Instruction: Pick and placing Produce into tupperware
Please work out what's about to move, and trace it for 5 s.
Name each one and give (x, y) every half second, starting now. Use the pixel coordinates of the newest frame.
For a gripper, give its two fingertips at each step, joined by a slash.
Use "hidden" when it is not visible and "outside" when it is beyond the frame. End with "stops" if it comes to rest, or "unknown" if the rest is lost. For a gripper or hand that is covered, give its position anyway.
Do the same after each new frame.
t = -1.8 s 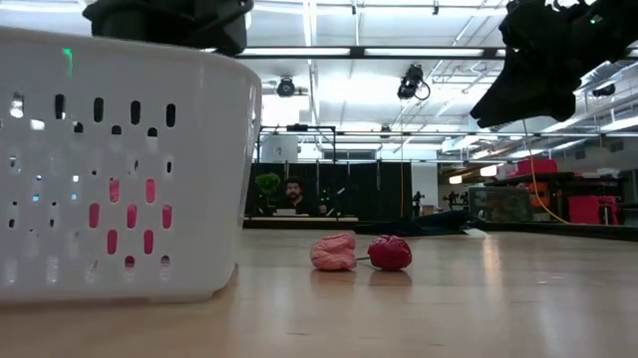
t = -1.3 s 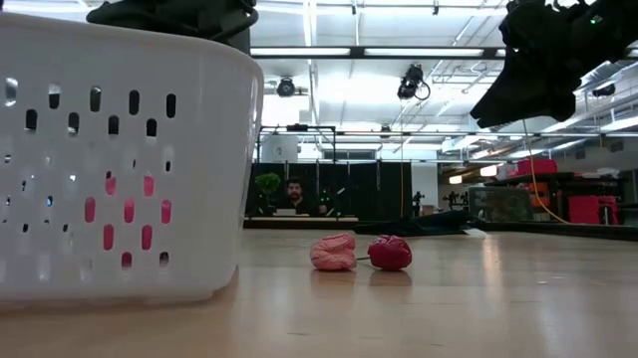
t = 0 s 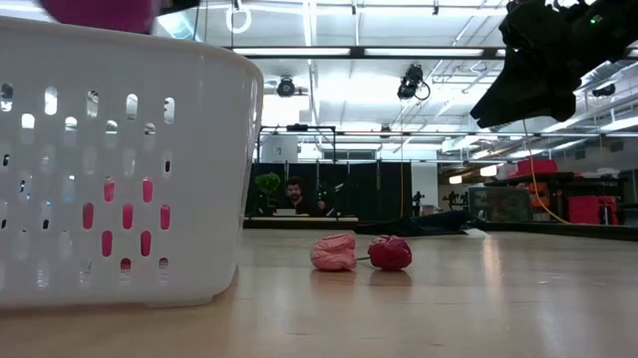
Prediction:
white perforated plastic basket: (126, 166) (126, 166) (126, 166) (126, 166) (128, 166) (142, 167) (156, 167) (161, 167) (161, 167) (163, 166) (170, 164)
purple toy onion: (100, 8) (80, 71) (76, 109) (96, 108) (121, 116) (167, 160) (213, 203) (231, 223) (231, 226) (235, 225) (254, 225)
bright pink round produce: (127, 220) (127, 220) (129, 220) (136, 220) (144, 220) (154, 219) (163, 218) (168, 218) (169, 218) (171, 217) (175, 217)
robot's left gripper: (141, 29)/outside (107, 121)/(1, 70) (120, 143)/(24, 107) (122, 171)/(13, 155) (199, 108)/(98, 48) (261, 135)/(221, 95) (275, 138)/(249, 93) (251, 148)/(223, 94) (190, 45)/(146, 4) (131, 130)/(87, 121) (105, 209)/(48, 208)
robot's right gripper: (471, 116)/(478, 125) (471, 116)/(478, 125) (472, 116)/(480, 128) (486, 122)/(493, 137) (479, 107)/(487, 124) (477, 98)/(484, 116) stops

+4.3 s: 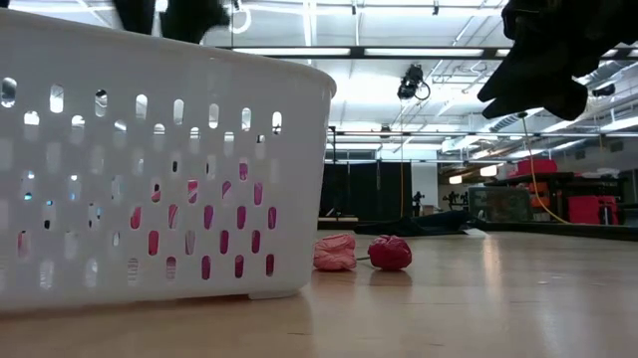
white perforated plastic basket: (161, 167) (164, 165) (177, 163) stops
purple toy onion: (231, 226) (241, 225) (272, 225) stops
red produce with green top: hidden hidden hidden hidden hidden (243, 107) (209, 61) (144, 73) (105, 162) (106, 195) (107, 228)
robot's left gripper: (175, 72)/(140, 49) (97, 198)/(39, 196) (126, 213)/(74, 211) (142, 215)/(117, 213) (125, 217)/(124, 217) (169, 144)/(169, 144) (202, 23)/(202, 23) (84, 44)/(81, 42) (73, 109)/(49, 99) (133, 59)/(104, 38) outside
robot's right gripper: (479, 100)/(484, 116) (481, 100)/(486, 117) (482, 101)/(485, 117) (482, 101)/(485, 117) (482, 101)/(485, 117) (482, 101)/(485, 117) (481, 101)/(485, 117) (480, 99)/(485, 116) (480, 99)/(485, 116) (478, 89)/(481, 108) outside/(492, 10)

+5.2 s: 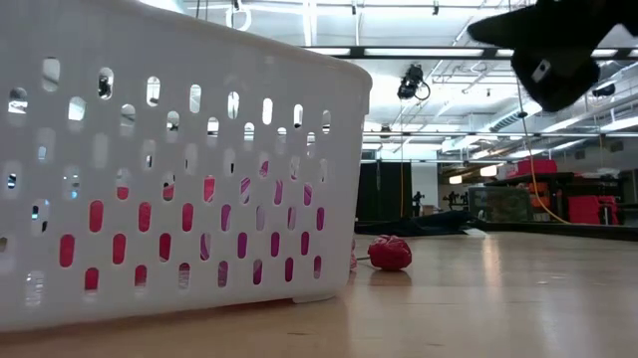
red produce with green top: (108, 242) (108, 242) (108, 242) (108, 241) (108, 239) (111, 238) (122, 241) (131, 244) stops
robot's left gripper: outside outside outside (261, 27)/(259, 24) (258, 41)/(256, 39) (249, 44)/(247, 42) (248, 44)/(246, 42) (247, 44)/(246, 42) (247, 44)/(246, 42) (241, 45)/(240, 44) (240, 44)/(239, 43)
robot's right gripper: outside/(471, 32) (406, 57)/(407, 88) (401, 94)/(406, 126) (391, 96)/(397, 127) (328, 26)/(336, 60) (320, 120)/(335, 144) (409, 93)/(408, 119) (396, 253)/(399, 244) (372, 240)/(378, 237) (396, 129)/(396, 133) (385, 244)/(391, 240)

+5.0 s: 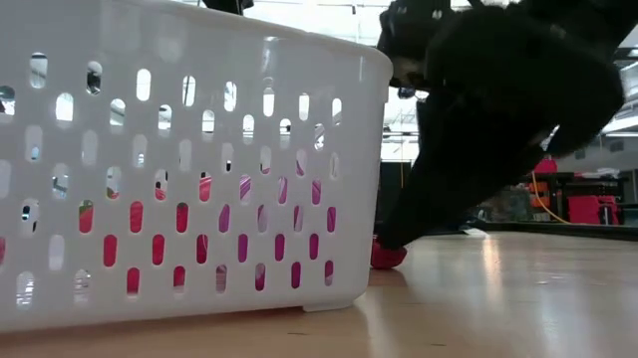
white perforated plastic basket: (189, 162) (189, 162) (189, 162) (189, 162) (200, 163) (211, 164) (211, 164) (150, 164) stops
purple toy onion: (277, 227) (277, 227) (277, 227) (277, 227) (302, 226) (327, 226) (327, 226) (174, 227) stops
red produce with green top: (131, 244) (131, 244) (131, 244) (131, 244) (95, 244) (60, 245) (60, 245) (8, 251) stops
bright pink round produce: (188, 218) (188, 218) (188, 218) (188, 218) (216, 218) (244, 219) (244, 219) (112, 227) stops
dark red wrinkled fruit with stem: (384, 252) hidden (377, 230) hidden hidden hidden hidden hidden hidden hidden hidden
robot's left gripper: (240, 44)/(239, 43) (240, 45)/(239, 43) (240, 45)/(239, 43) (240, 45)/(239, 43) (244, 44)/(243, 42) (234, 46)/(233, 45) (234, 47)/(232, 45) (234, 47)/(232, 45) (234, 47)/(232, 45) (233, 47)/(232, 45) (242, 32)/(241, 28)
robot's right gripper: (385, 244)/(391, 240) (372, 269)/(382, 260) (383, 245)/(386, 243) (306, 46)/(311, 61) (220, 52)/(228, 80) (345, 46)/(343, 73) (423, 140)/(423, 140) (314, 132)/(314, 133) (369, 167)/(370, 171) (384, 208)/(390, 212) (364, 212)/(371, 214)

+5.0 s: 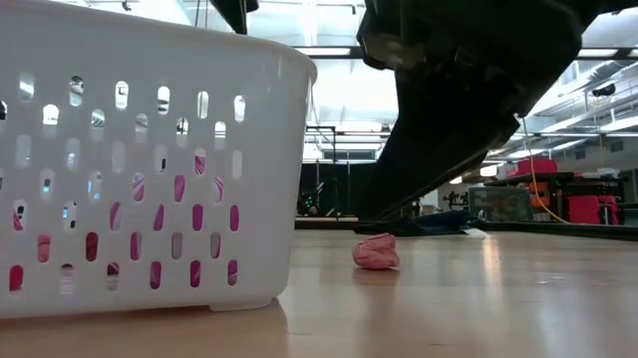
robot's left gripper: (242, 32)/(241, 28) (240, 20)/(238, 14) outside outside outside outside outside outside outside outside outside
robot's right gripper: (364, 212)/(371, 214) (363, 212)/(371, 213) (377, 238)/(382, 233) (368, 242)/(376, 236) (376, 258)/(384, 252) (334, 185)/(341, 188) (259, 60)/(269, 76) (248, 55)/(264, 80) (439, 97)/(438, 143) outside outside

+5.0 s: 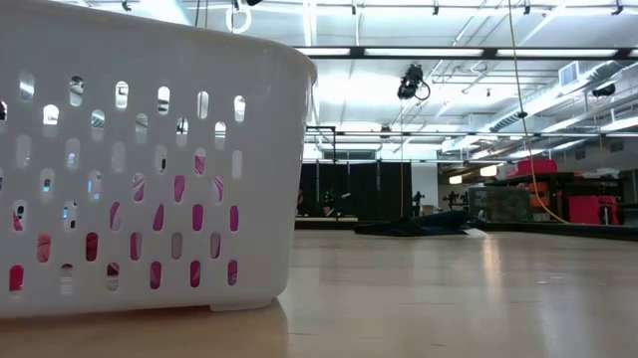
robot's right gripper: outside outside outside (481, 173)/(480, 183) (239, 60)/(250, 82) (214, 40)/(231, 73) (397, 103)/(398, 146) outside/(614, 127) outside outside outside

